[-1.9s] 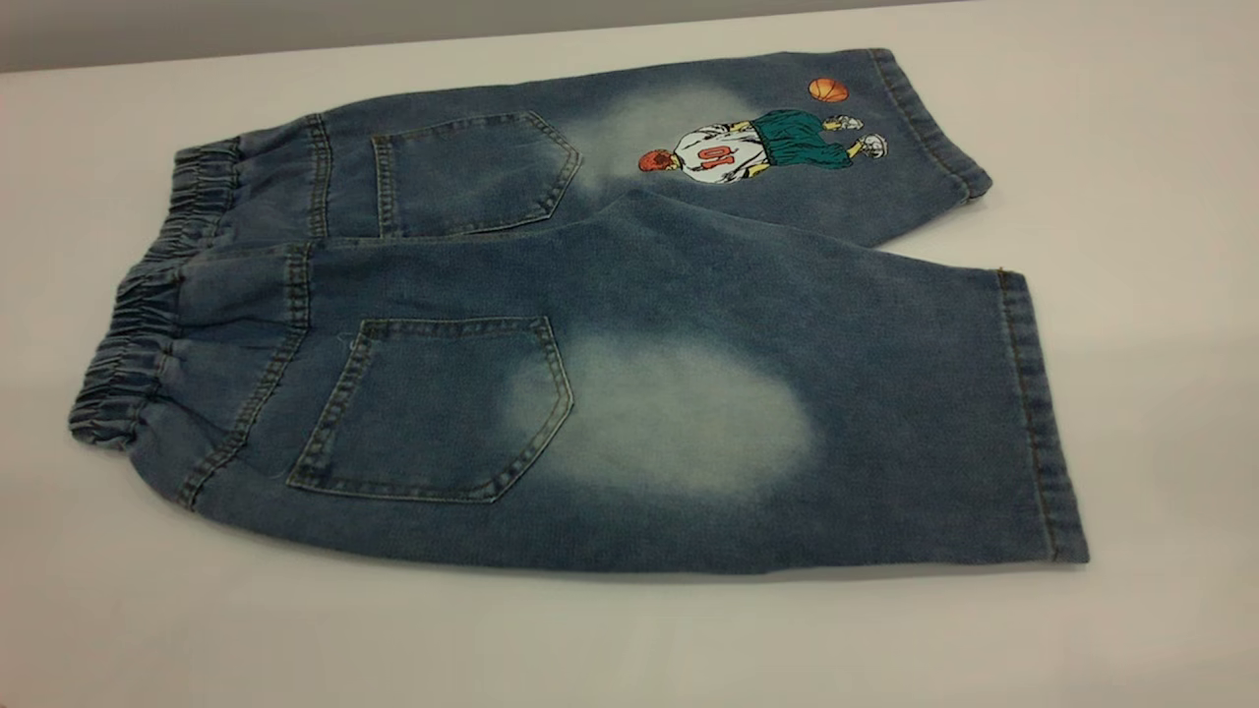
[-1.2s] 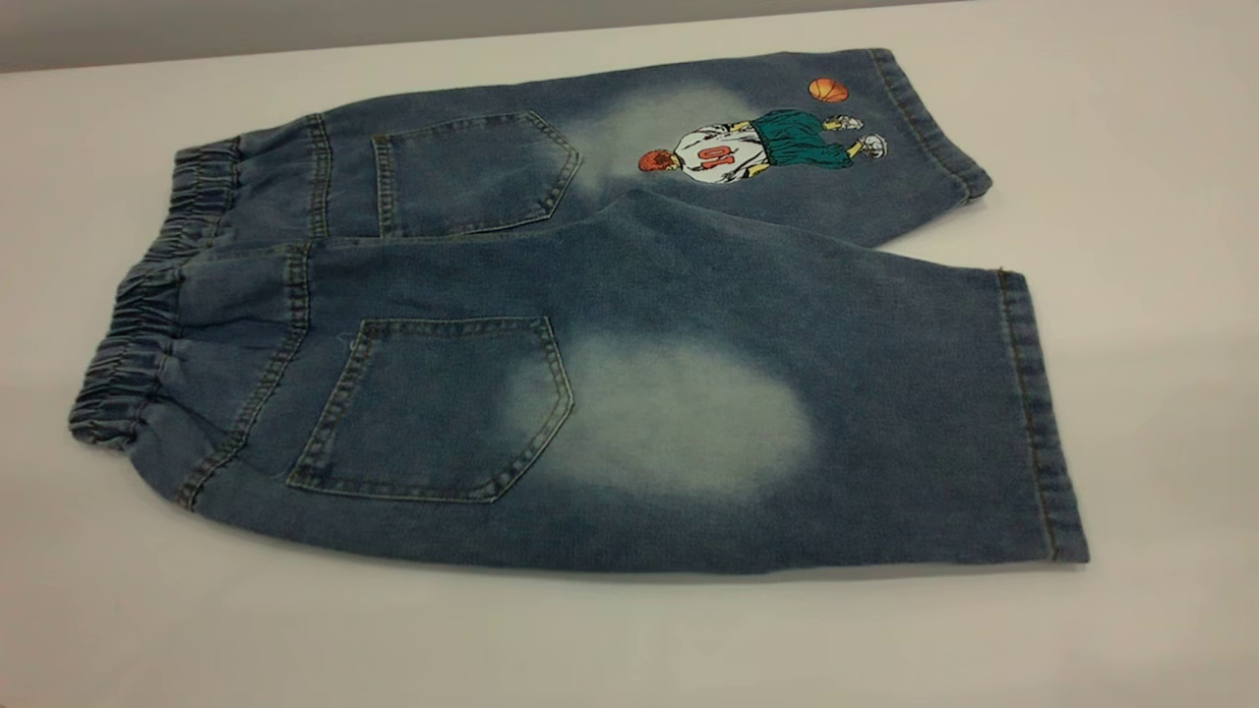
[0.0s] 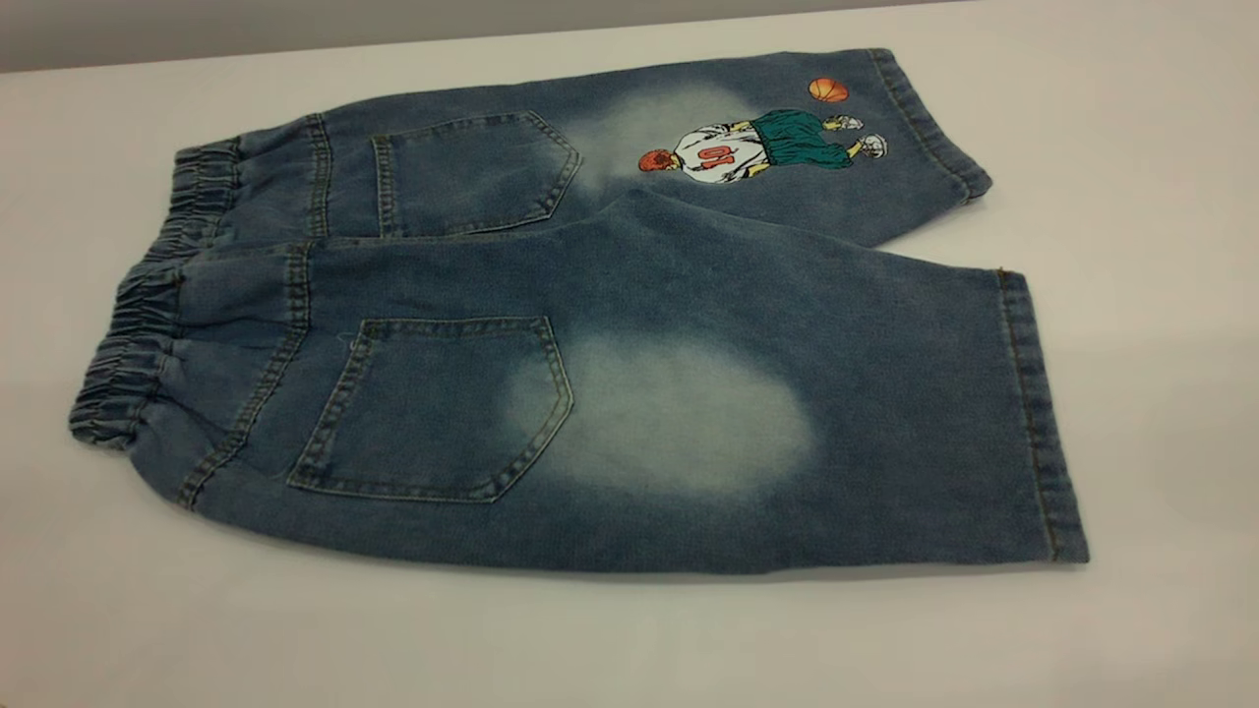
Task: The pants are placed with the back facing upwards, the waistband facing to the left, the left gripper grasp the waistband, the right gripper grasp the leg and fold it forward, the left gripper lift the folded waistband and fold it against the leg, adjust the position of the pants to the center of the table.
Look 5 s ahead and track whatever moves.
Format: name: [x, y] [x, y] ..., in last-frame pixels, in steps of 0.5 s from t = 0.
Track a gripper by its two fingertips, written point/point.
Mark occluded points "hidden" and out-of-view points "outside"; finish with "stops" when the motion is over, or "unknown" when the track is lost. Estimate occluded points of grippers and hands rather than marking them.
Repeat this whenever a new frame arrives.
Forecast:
left gripper: outside outside outside outside [57, 312]/[20, 338] [100, 343]/[71, 365] [143, 375]/[121, 393] [162, 370]/[145, 385] [138, 298]/[123, 312] [128, 269]/[114, 283] [127, 272]/[113, 286]
right gripper: outside outside outside outside outside outside outside [1094, 270]/[1215, 325] [1018, 447]/[1126, 495] [956, 515]/[1046, 559] [937, 536]/[997, 564]

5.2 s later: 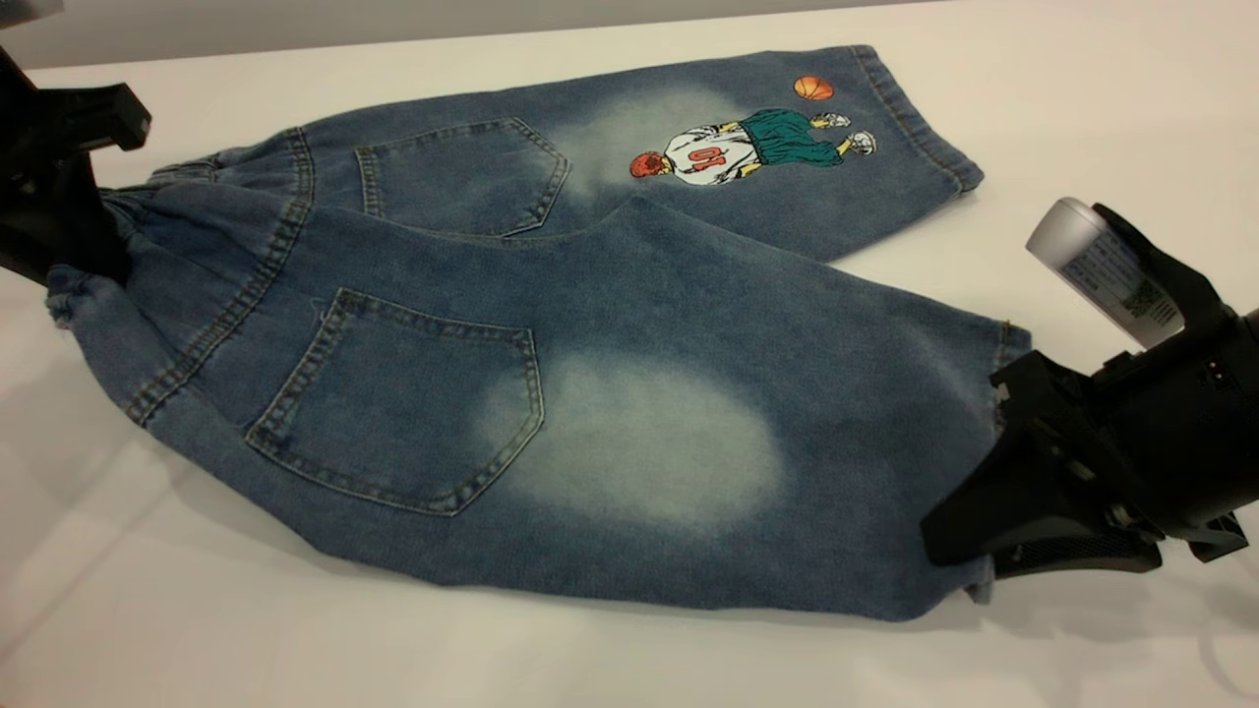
blue denim pants: [563, 336] [553, 362] [540, 396] [561, 422] [542, 338] [502, 229] [483, 205] [453, 209] [437, 237] [427, 268] [425, 285]
left gripper: [126, 273]/[112, 287] [108, 333]/[93, 348] [84, 412]/[69, 427] [102, 445]/[86, 461] [161, 296]/[149, 312] [217, 116]/[209, 132] [188, 169]/[181, 188] [117, 226]/[107, 244] [59, 265]/[48, 283] [16, 295]/[6, 313] outside
right gripper: [929, 547]/[974, 566] [972, 505]/[994, 519] [1025, 447]/[1044, 464] [1125, 360]/[1140, 379] outside outside [864, 18]/[875, 20] [789, 73]/[806, 80] [763, 101]/[782, 107] [742, 110]/[768, 118] [671, 74]/[723, 104]

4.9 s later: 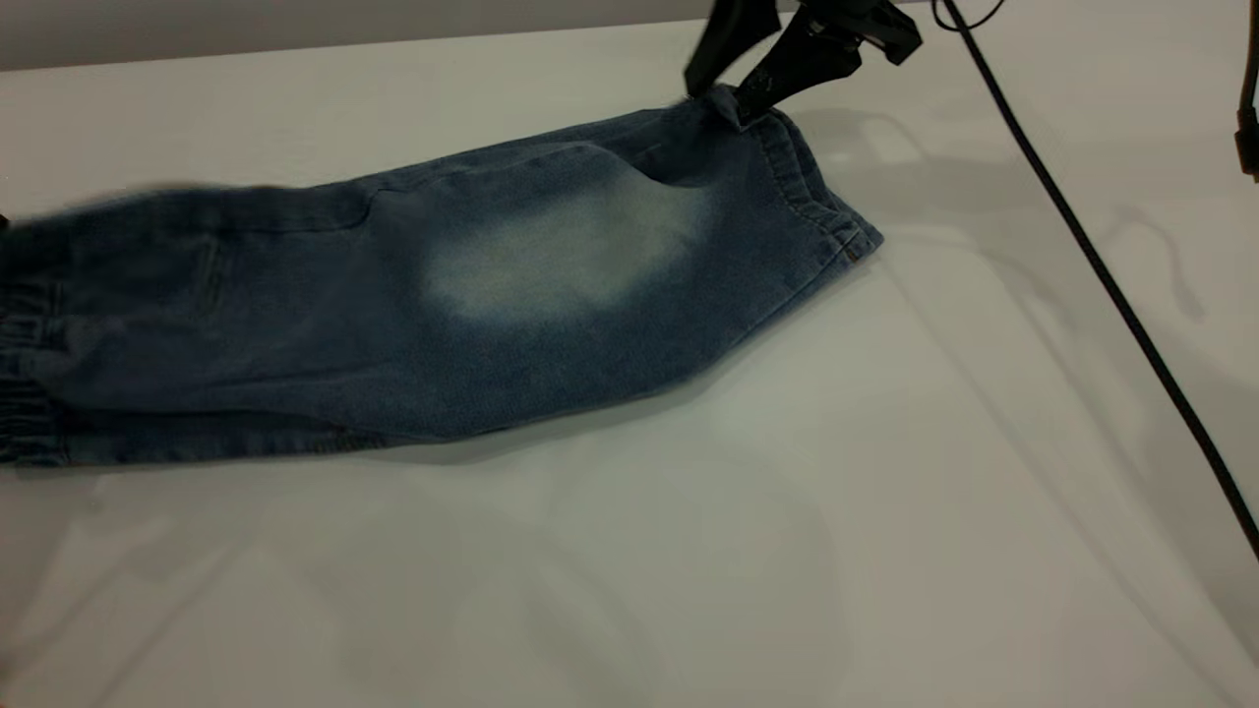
blue denim pants: [425, 285] [425, 285] [425, 285] [425, 285] [425, 285] [425, 285] [428, 285] [432, 285] [446, 280] [449, 263] [429, 232]
left gripper: outside outside outside outside outside outside outside [69, 340]/[59, 366] [60, 343]/[52, 359] [40, 249]/[32, 264] [31, 87]/[22, 100]
right gripper: [692, 87]/[742, 110] [608, 37]/[669, 85] outside outside outside outside outside outside outside [374, 102]/[477, 128] [319, 250]/[421, 240]

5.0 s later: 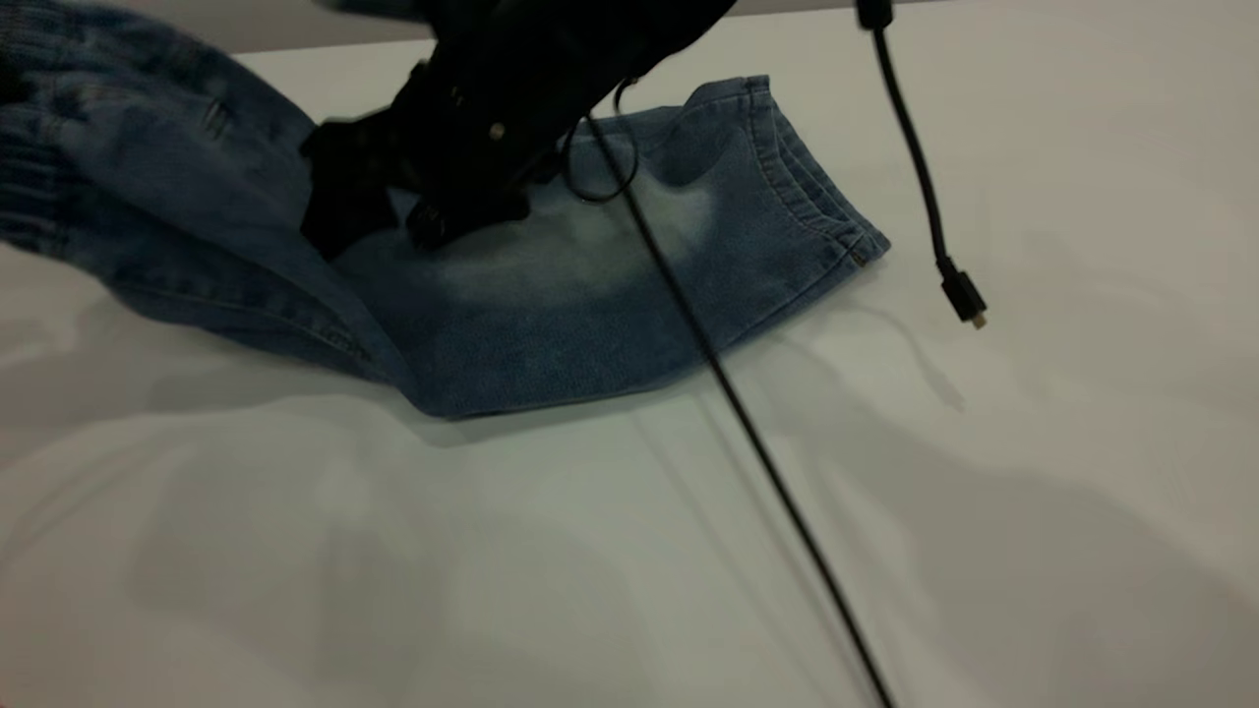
blue denim pants: [429, 232] [429, 219] [437, 218] [490, 228] [511, 232] [568, 239] [599, 246] [610, 258] stops
left gripper: [31, 87]/[22, 100] outside outside outside outside [385, 49]/[400, 35] [533, 106]/[553, 94] outside outside outside outside
right gripper: [319, 250]/[421, 240] [326, 204]/[427, 195] [515, 285]/[598, 260] [491, 296]/[575, 277] [553, 69]/[639, 45] outside outside outside outside [545, 104]/[645, 85] [554, 161]/[657, 152]

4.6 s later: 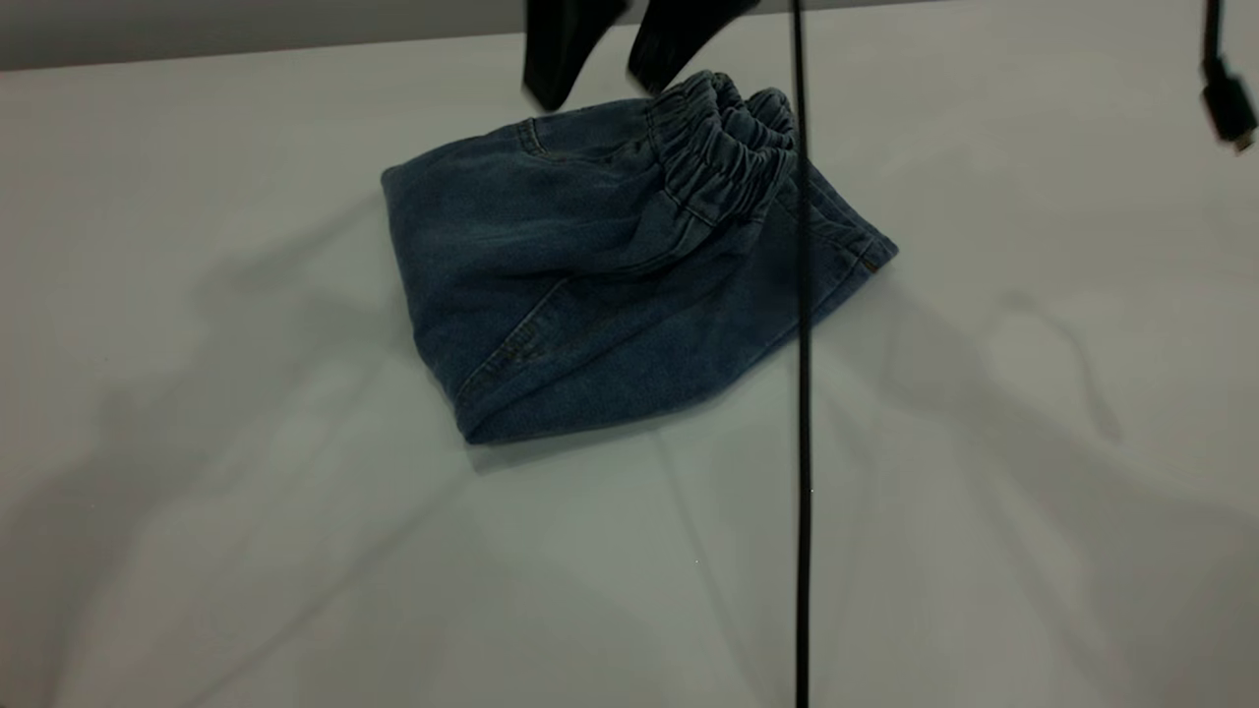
blue denim pants: [610, 258] [613, 262] [616, 267] [615, 270] [610, 272] [613, 272] [616, 273] [600, 279] [584, 284] stops
right gripper: [545, 104]/[645, 85] [556, 169]/[658, 161] [566, 233]/[671, 238] [545, 232]/[654, 247] [502, 181]/[615, 197] [522, 237]/[629, 239] [541, 293]/[643, 281] outside outside outside outside

